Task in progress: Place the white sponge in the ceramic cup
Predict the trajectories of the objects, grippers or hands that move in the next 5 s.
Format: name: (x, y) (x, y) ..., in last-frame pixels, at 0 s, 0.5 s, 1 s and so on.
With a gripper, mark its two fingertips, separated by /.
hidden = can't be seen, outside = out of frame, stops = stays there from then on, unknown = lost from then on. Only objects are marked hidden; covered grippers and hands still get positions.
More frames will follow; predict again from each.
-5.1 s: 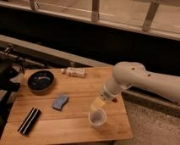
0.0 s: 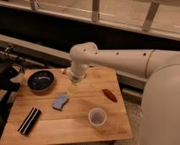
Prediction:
robot's right gripper: (68, 97)/(72, 80) (67, 97)/(69, 80) (67, 97)/(69, 81) (66, 98)/(67, 81) (66, 98)/(65, 82) (65, 98)/(63, 82) (65, 98)/(62, 82) (65, 98)/(61, 82) (65, 97)/(61, 82) (65, 98)/(59, 83) (64, 98)/(59, 83)

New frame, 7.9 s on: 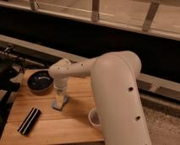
light blue sponge: (60, 103) (59, 102) (59, 101) (58, 100) (57, 99) (58, 98) (60, 96) (61, 95) (63, 94) (64, 92) (67, 91)
robot's right gripper: (59, 107)/(60, 91) (57, 108)/(59, 93) (62, 105)/(62, 91) (63, 106)/(62, 92) (63, 101)/(62, 95) (63, 99)/(63, 98) (63, 97)/(63, 96) (64, 96)/(64, 95) (64, 96)/(64, 94) (66, 92)/(66, 91) (74, 87)/(74, 85)

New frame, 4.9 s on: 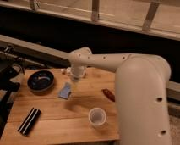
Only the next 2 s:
light blue sponge: (65, 91) (73, 89) (74, 90) (79, 85) (92, 85)
robot's right gripper: (72, 88)/(72, 86) (79, 85)/(80, 84) (81, 87)/(81, 85) (86, 82)/(87, 81) (101, 83)/(101, 81)

